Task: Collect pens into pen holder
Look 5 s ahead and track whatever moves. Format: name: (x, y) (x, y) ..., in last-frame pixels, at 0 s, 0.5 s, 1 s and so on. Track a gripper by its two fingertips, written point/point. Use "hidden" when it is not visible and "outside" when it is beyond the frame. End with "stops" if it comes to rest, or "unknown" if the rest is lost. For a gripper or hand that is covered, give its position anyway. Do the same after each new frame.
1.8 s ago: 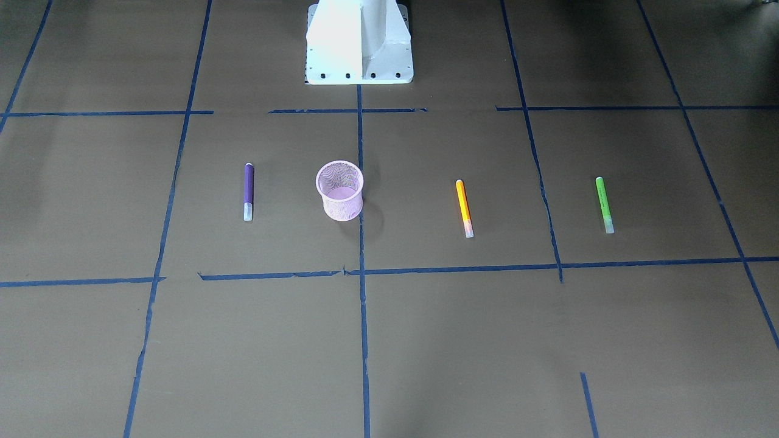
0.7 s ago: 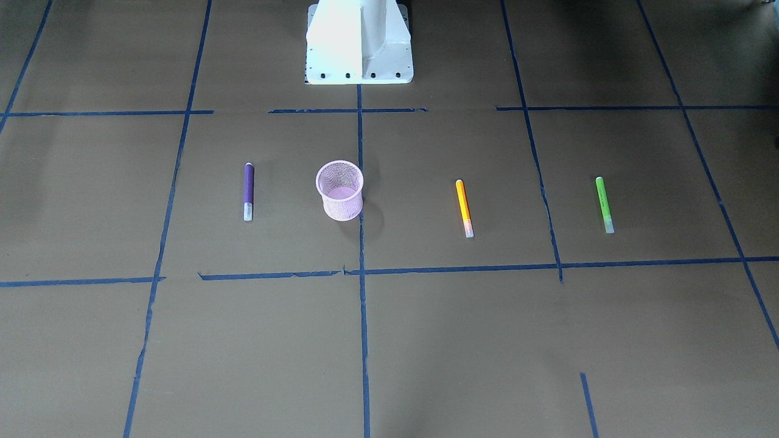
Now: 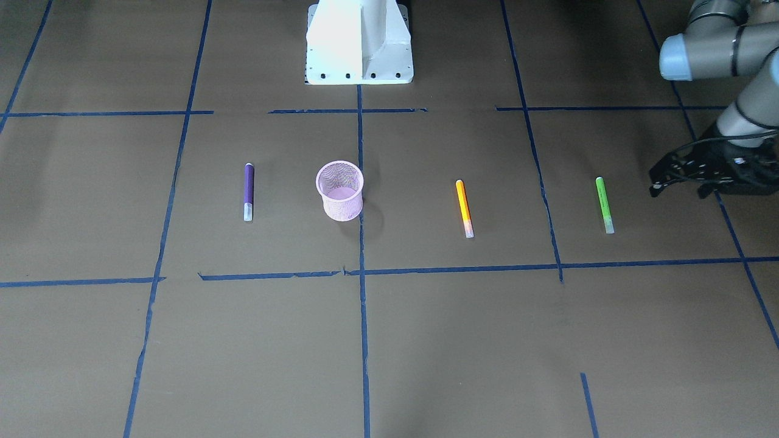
green pen: (604, 204) (604, 204) (604, 204) (603, 205) (603, 205) (593, 206) (579, 206) (537, 205) (443, 198) (375, 181) (361, 181)
robot's left gripper: (699, 196)/(655, 194) (636, 208)/(596, 207) (618, 214)/(580, 212) (611, 214)/(589, 213) (610, 214)/(593, 213) (608, 216)/(600, 216) (591, 218)/(582, 217) (521, 217)/(512, 215) (446, 209)/(437, 209) (386, 190)/(377, 190) (356, 189)/(347, 190)

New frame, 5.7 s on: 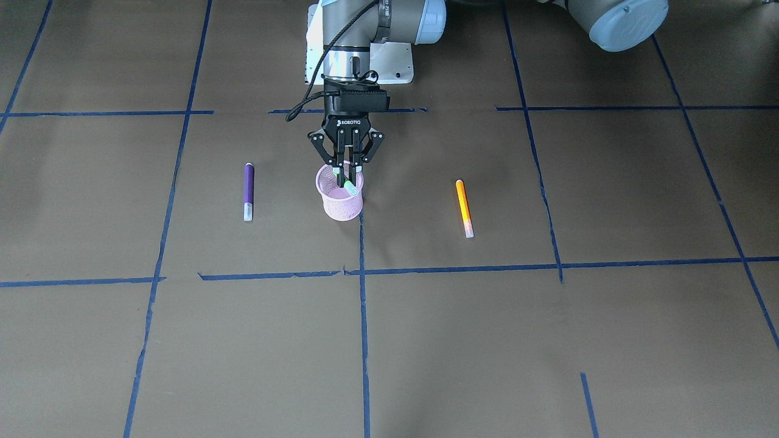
green pen: (344, 181) (340, 193) stops
robot's left gripper: (350, 188)/(341, 189) (360, 179)/(318, 180) (390, 180)/(342, 180) (466, 180)/(418, 171) (497, 172)/(450, 156) (498, 169)/(451, 154) (498, 167)/(451, 151) stops

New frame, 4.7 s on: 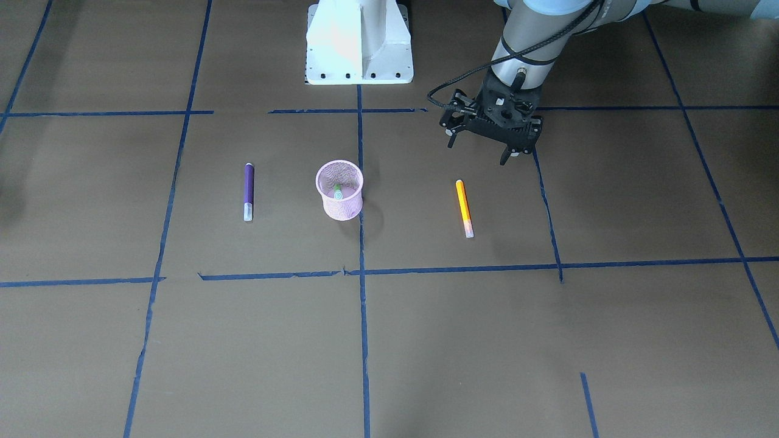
yellow pen: hidden hidden hidden (148, 218) (212, 205) (276, 193) (324, 186) (338, 193) stops
robot's left gripper: (499, 163)/(451, 147) (499, 163)/(451, 148) (497, 164)/(450, 148) (494, 163)/(447, 148) (494, 163)/(447, 149) (493, 163)/(447, 149) (493, 163)/(447, 148) (493, 163)/(446, 148) (493, 163)/(447, 149) (484, 160)/(439, 155) (473, 181)/(431, 181)
robot's right gripper: outside outside outside (140, 227)/(130, 229) (263, 203)/(254, 205) (312, 190)/(303, 191) (324, 187)/(315, 188) (333, 185)/(317, 187) (342, 177)/(296, 181) (295, 188)/(245, 186) (207, 201)/(150, 206)

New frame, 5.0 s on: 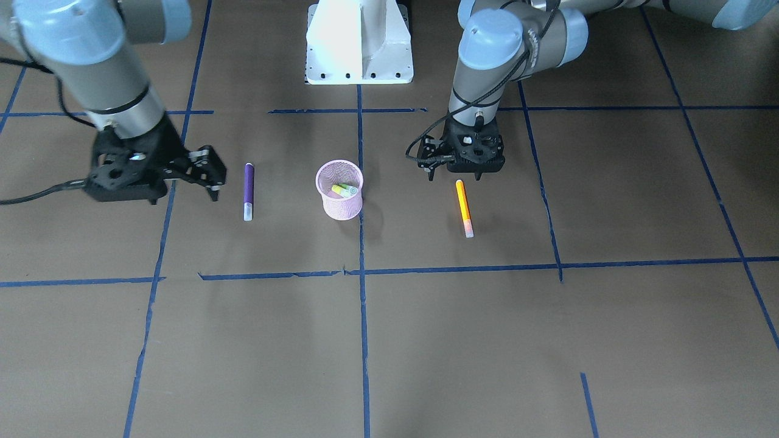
orange pen: (464, 208) (464, 208) (464, 208) (464, 208) (464, 213) (464, 217) (446, 211) (388, 180) (345, 159) (337, 171) (330, 183)
robot's left gripper: (473, 182)/(431, 183) (474, 196)/(436, 198) (477, 208)/(442, 210) (472, 216)/(451, 217) (468, 218)/(460, 219) (469, 226)/(461, 226) (458, 225)/(449, 225) (390, 188)/(380, 186) (342, 168)/(332, 166) (336, 182)/(327, 181) (333, 189)/(324, 187)
robot's right gripper: (204, 201)/(147, 206) (181, 203)/(123, 211) (180, 204)/(123, 211) (181, 203)/(123, 211) (181, 203)/(124, 211) stops

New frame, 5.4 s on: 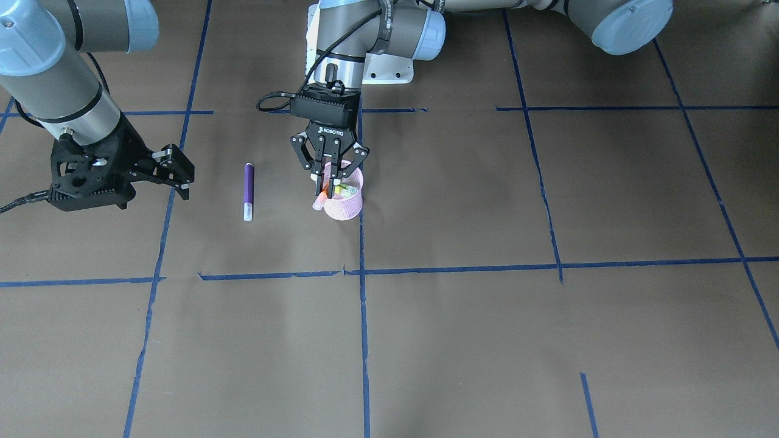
robot's left gripper: (328, 199)/(319, 197) (327, 199)/(319, 197) (331, 195)/(309, 189) (333, 180)/(289, 165) (376, 188)/(330, 173) (450, 197)/(403, 184) (460, 195)/(413, 181) (461, 194)/(413, 180) (461, 194)/(414, 180) (460, 193)/(413, 179) (467, 195)/(420, 182)
robot's right gripper: (184, 199)/(127, 209) (183, 200)/(125, 209) (183, 199)/(125, 209) (185, 199)/(128, 208) (212, 192)/(159, 200) (238, 187)/(191, 191) (247, 195)/(206, 198) (257, 198)/(223, 202) (257, 197)/(236, 200) (253, 197)/(245, 198) (251, 195)/(242, 196)

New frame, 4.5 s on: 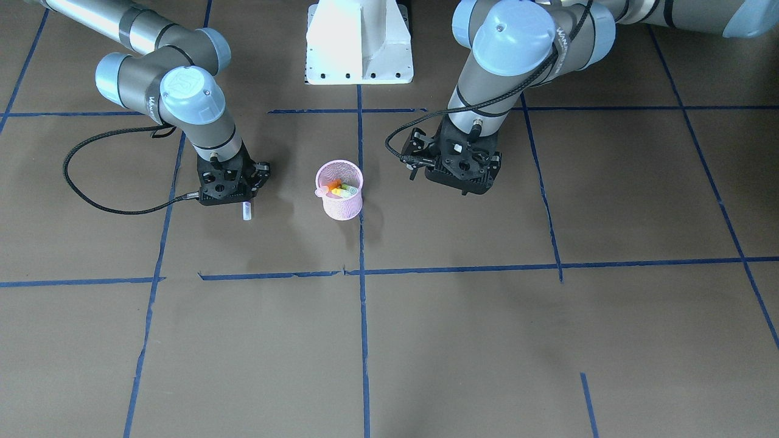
purple pen: (247, 191) (254, 189) (270, 187) (288, 183) (309, 179) (329, 174) (330, 175) (336, 189) stops
robot's left gripper: (460, 193)/(413, 179) (467, 195)/(420, 182) (476, 199)/(431, 188) (477, 200)/(432, 190) (476, 200)/(431, 190) (476, 200)/(430, 190) (475, 199)/(430, 189) (474, 198)/(429, 188) (475, 197)/(429, 187) (509, 200)/(461, 191) (618, 215)/(567, 198)
robot's right gripper: (253, 197)/(245, 198) (251, 195)/(242, 196) (269, 197)/(259, 197) (307, 183)/(297, 184) (330, 181)/(321, 181) (334, 181)/(325, 182) (335, 184)/(324, 184) (354, 174)/(311, 175) (333, 167)/(283, 166) (266, 169)/(211, 168) (114, 190)/(50, 200)

